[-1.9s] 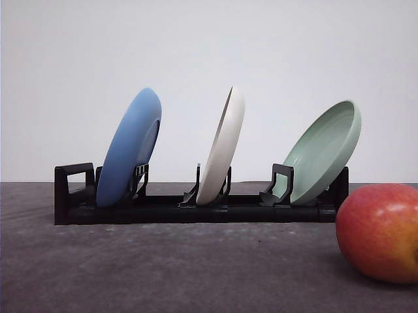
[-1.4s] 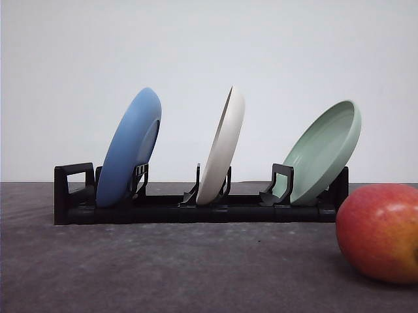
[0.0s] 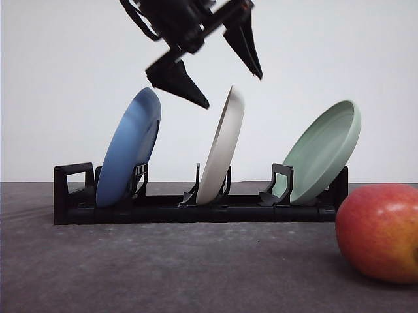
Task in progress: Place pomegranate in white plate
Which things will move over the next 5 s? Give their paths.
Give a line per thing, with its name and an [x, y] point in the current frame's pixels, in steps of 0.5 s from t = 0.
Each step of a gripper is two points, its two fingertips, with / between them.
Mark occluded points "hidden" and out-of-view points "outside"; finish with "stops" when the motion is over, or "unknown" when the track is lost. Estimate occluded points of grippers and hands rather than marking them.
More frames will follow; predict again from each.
white plate: [221, 145] [221, 145] [200, 100] [178, 56] [158, 41] [144, 147] [129, 253] [130, 261] stops
left gripper: [208, 108]/[261, 79] [223, 120]/[261, 109] outside outside outside outside [178, 269]/[192, 287] [145, 190]/[193, 195] [117, 119]/[193, 113] outside outside
right gripper: outside outside outside outside outside outside outside outside outside [342, 215]/[417, 215] [341, 237]/[417, 236]

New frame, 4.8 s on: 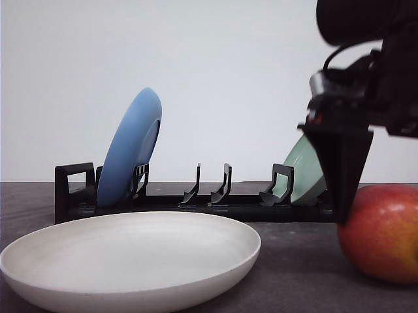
red-orange pomegranate: [388, 233] [393, 235] [229, 155] [171, 200] [165, 224] [160, 224] [161, 224] [162, 224] stops
right gripper: [342, 224]/[417, 224] [340, 256]/[417, 253] [185, 165]/[260, 172] [121, 218]/[208, 220] [109, 246]/[207, 243] [140, 167]/[236, 176] [203, 48]/[285, 68] outside outside outside outside

